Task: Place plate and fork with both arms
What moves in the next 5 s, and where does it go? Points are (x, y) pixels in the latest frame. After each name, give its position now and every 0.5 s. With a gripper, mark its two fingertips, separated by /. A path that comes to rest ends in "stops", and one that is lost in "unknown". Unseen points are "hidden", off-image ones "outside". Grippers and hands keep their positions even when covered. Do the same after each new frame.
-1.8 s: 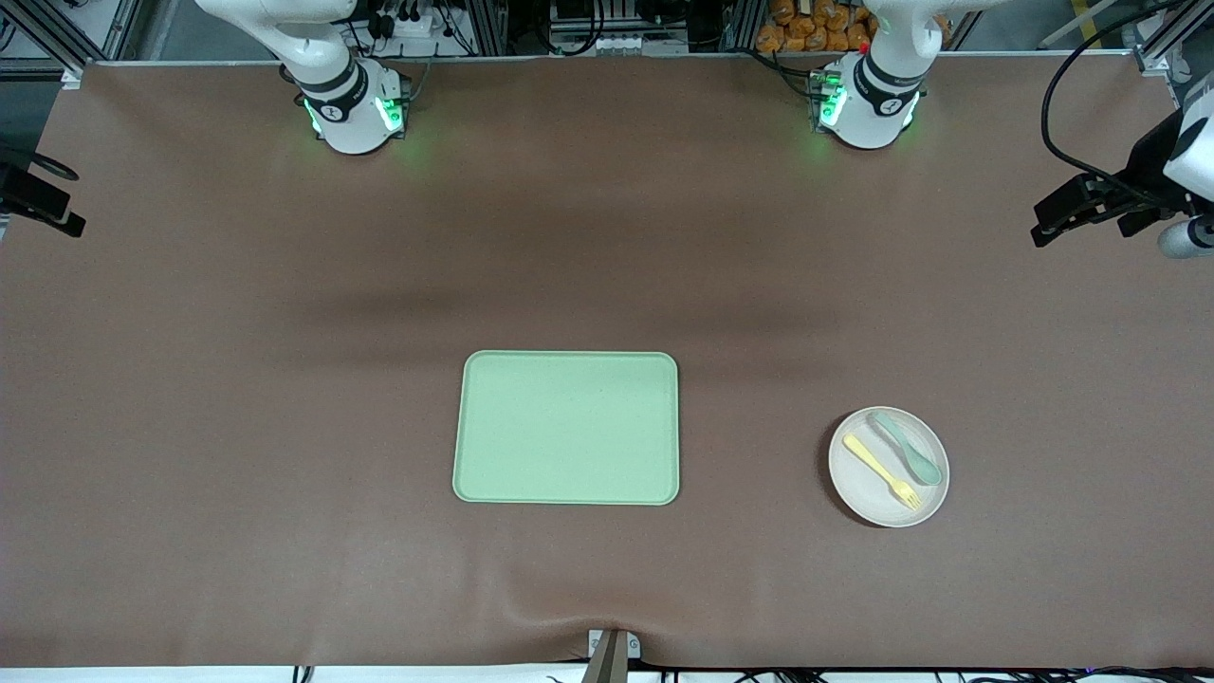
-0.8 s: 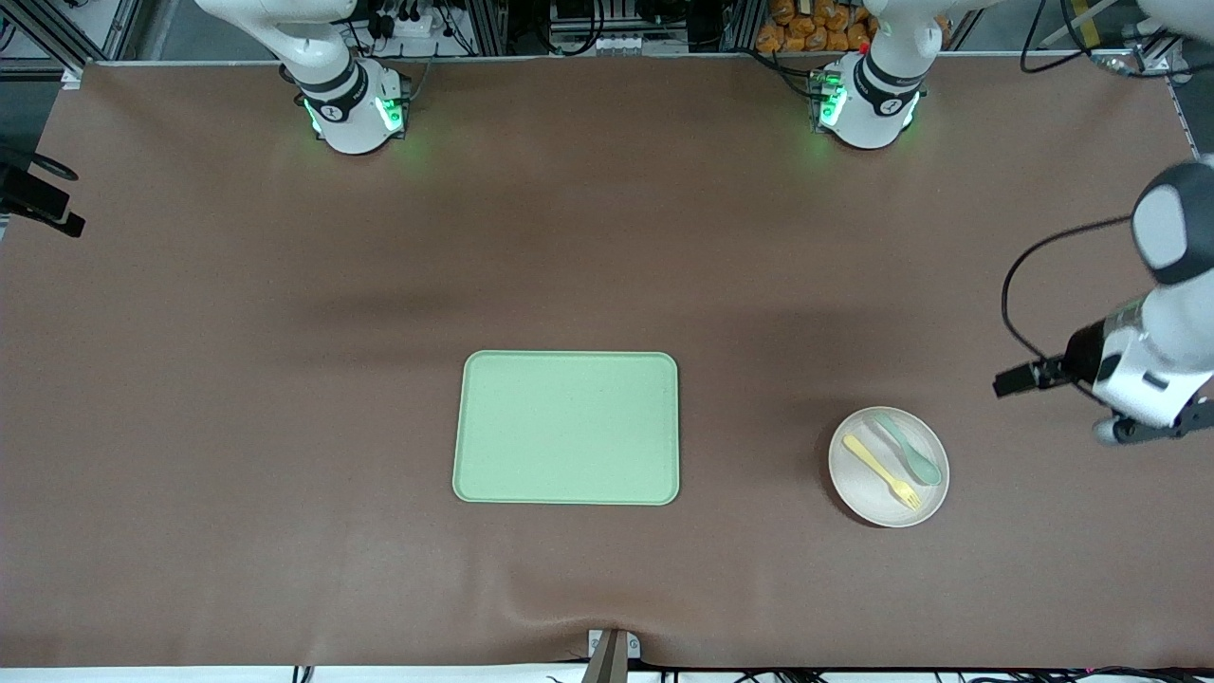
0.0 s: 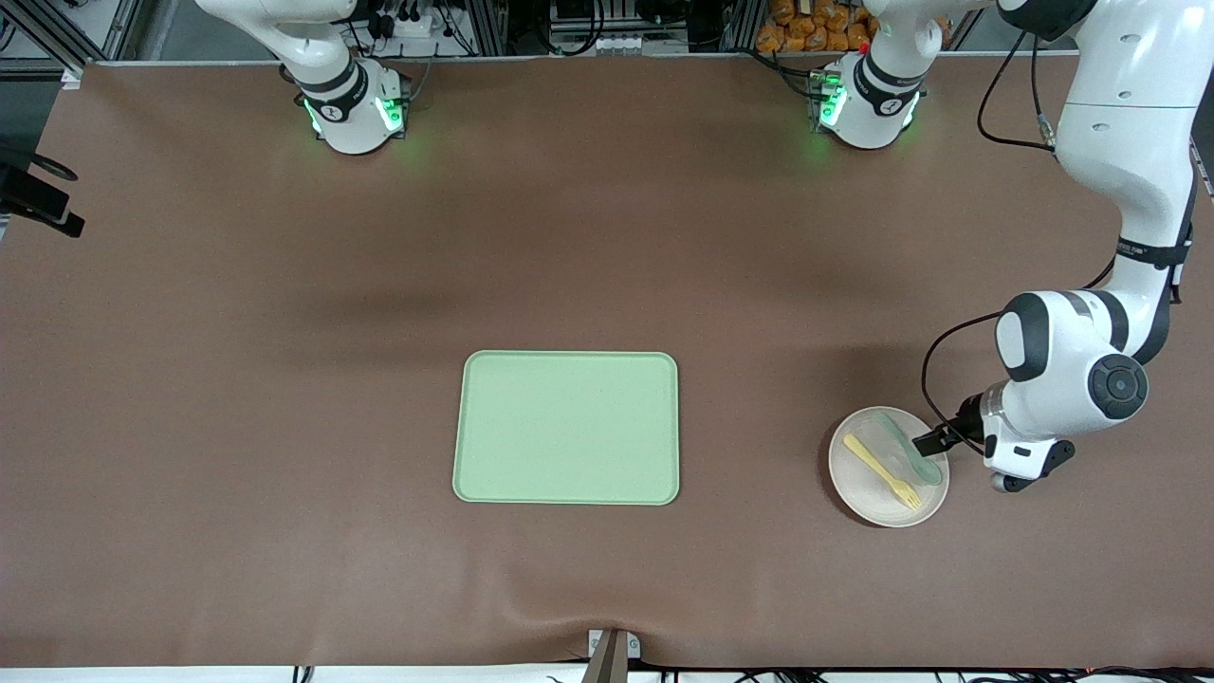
round beige plate: (888, 467) (888, 467) (888, 467) (888, 467) (891, 465) (874, 471) (851, 478) (776, 464) (684, 438) (647, 427) (622, 423)
yellow fork: (882, 472) (882, 472) (882, 472) (882, 472) (884, 471) (866, 476) (843, 482) (769, 469) (679, 443) (641, 431) (617, 426)
pale green spoon: (907, 448) (907, 448) (907, 448) (907, 448) (910, 446) (895, 451) (874, 458) (804, 448) (716, 430) (676, 423) (651, 421)
robot's left gripper: (918, 445)/(958, 420) (930, 435)/(959, 414) (923, 439)/(949, 418) (923, 438)/(944, 420) (923, 434)/(933, 426) (925, 436)/(927, 434) (902, 445)/(904, 444) (831, 440)/(832, 439) (720, 415)/(723, 414) (692, 413)/(694, 414) (664, 420)/(666, 420)
robot's right gripper: outside/(78, 229) outside/(78, 229) outside/(78, 229) outside/(78, 229) outside/(79, 229) outside/(79, 230) outside/(78, 230) outside/(78, 230) outside/(78, 230) outside/(78, 230) (27, 236)/(106, 240)

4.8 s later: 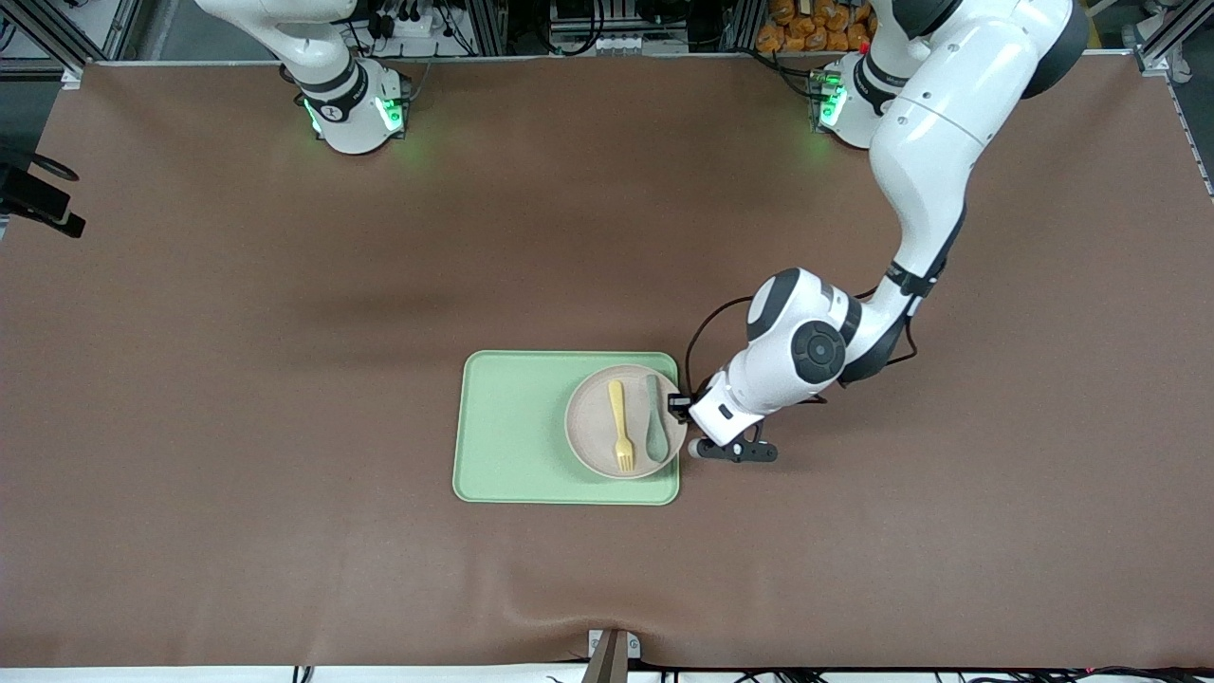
yellow fork: (620, 425) (612, 427) (605, 430) (601, 431) (601, 431) (601, 431) (601, 431) (601, 431) (600, 432) (598, 434) (583, 440)
robot's left gripper: (679, 418)/(681, 418) (659, 422)/(663, 423) (653, 438)/(687, 441) (815, 432)/(874, 428) (967, 334)/(1037, 322) (1014, 275)/(1090, 259) (1044, 250)/(1122, 231) (1048, 243)/(1127, 225) (1052, 243)/(1131, 224) stops
robot's right gripper: outside/(80, 230) (128, 278)/(203, 273) (273, 349)/(338, 335) (417, 387)/(475, 365) (510, 414)/(561, 395) (564, 413)/(611, 392) (565, 425)/(611, 403) (565, 427)/(611, 406) (572, 428)/(607, 411) (583, 424)/(598, 417) (587, 425)/(592, 423)

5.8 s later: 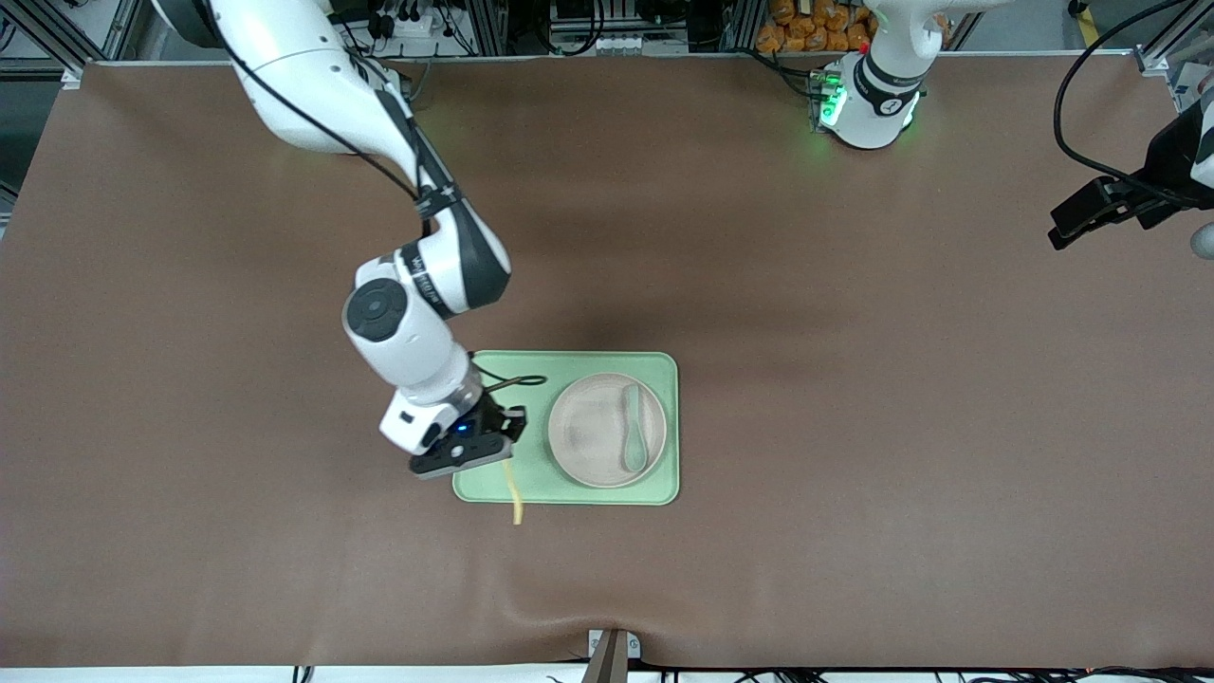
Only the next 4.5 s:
yellow fork: (510, 478) (507, 460) (504, 441) (502, 430) stops
robot's left gripper: (1057, 243)/(1136, 223) (1058, 241)/(1137, 222) (1056, 241)/(1136, 222) (1056, 241)/(1136, 222) (1057, 241)/(1136, 222) (1057, 241)/(1137, 222) (1056, 241)/(1136, 222) (1044, 235)/(1123, 222) (1021, 229)/(1101, 219) (1025, 229)/(1104, 219)
robot's right gripper: (503, 455)/(509, 453) (470, 436)/(475, 436) (496, 416)/(501, 416) (499, 412)/(504, 412) (488, 408)/(516, 409) (456, 414)/(504, 418) (351, 408)/(405, 407) (208, 366)/(274, 361) (101, 292)/(176, 292) (32, 237)/(111, 242)

